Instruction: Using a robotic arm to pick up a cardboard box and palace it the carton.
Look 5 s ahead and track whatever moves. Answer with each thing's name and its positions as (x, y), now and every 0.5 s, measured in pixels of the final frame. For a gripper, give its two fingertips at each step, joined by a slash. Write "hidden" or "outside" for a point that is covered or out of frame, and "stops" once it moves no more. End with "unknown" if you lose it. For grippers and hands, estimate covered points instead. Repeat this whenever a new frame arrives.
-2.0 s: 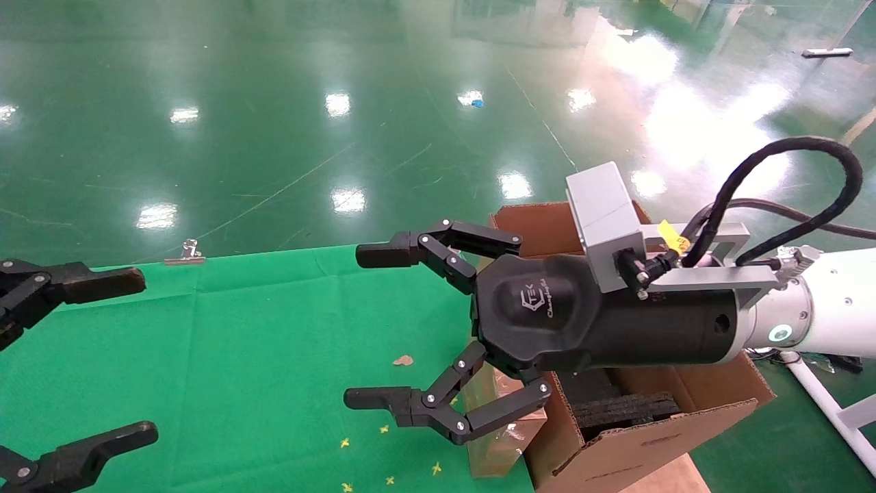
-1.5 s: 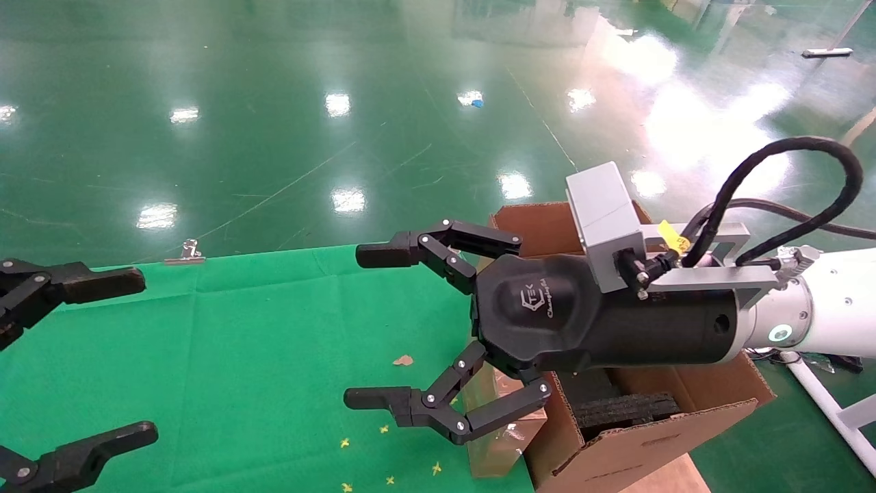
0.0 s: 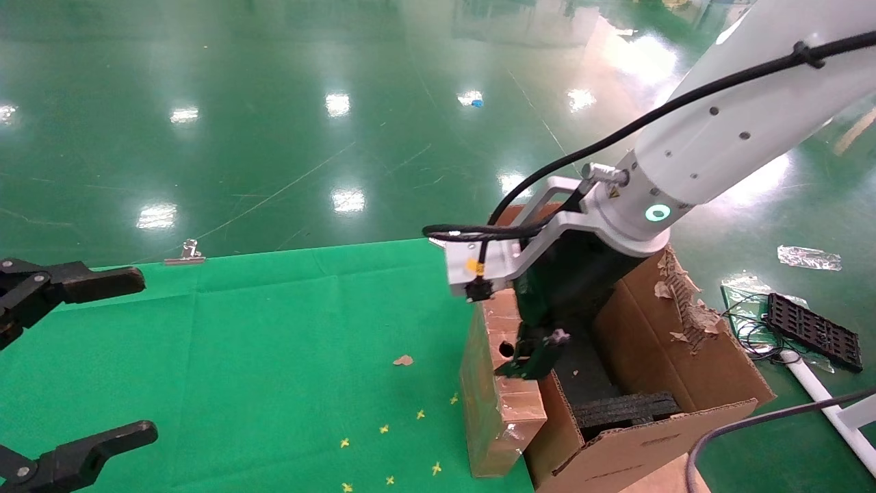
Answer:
small taped cardboard box: (500, 382) (500, 382) (500, 382) (500, 382) (498, 376) (490, 346) (482, 316) (499, 265) (609, 180) (672, 276) (660, 314)
robot's left gripper: outside/(31, 346) outside/(31, 346) outside/(31, 346) outside/(31, 346) outside/(31, 346) outside/(32, 347) (49, 485)/(43, 353) (70, 445)/(65, 375) (76, 417)/(75, 396) (76, 412)/(76, 401) (74, 430)/(71, 386)
robot's right gripper: (490, 392)/(477, 326) (519, 411)/(506, 346) (516, 386)/(519, 325) (497, 359)/(535, 327) (485, 375)/(526, 351) (492, 390)/(530, 364) (499, 386)/(523, 365) (502, 250)/(513, 241) (621, 199)/(631, 194) (671, 276)/(682, 273) (664, 309)/(674, 307)

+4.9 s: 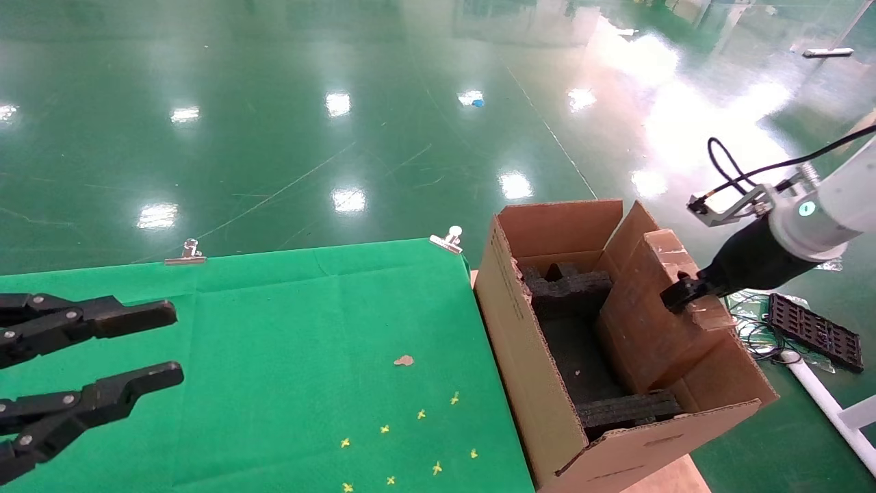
small taped cardboard box: (662, 312) (651, 321) (640, 330) (632, 338) (636, 341) (628, 347) (610, 352) stops
robot's left gripper: (75, 425)/(73, 389) (63, 461)/(57, 365) outside/(37, 349) outside/(31, 346) stops
robot's right gripper: (667, 305)/(677, 303) (646, 327)/(656, 325) (629, 344)/(638, 341) (631, 343)/(641, 341) (630, 333)/(651, 328) (619, 269)/(655, 260) (606, 183)/(646, 171) (514, 205)/(546, 188) (437, 242)/(463, 210) (387, 293)/(405, 235) (366, 387)/(371, 282)

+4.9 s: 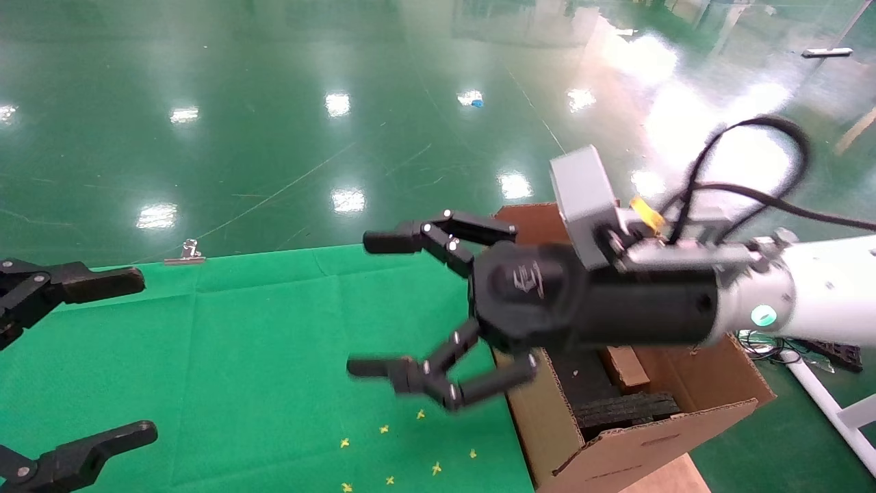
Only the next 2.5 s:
robot's right gripper: (367, 367)/(375, 271) (365, 415)/(367, 296) (365, 403)/(369, 290) stops

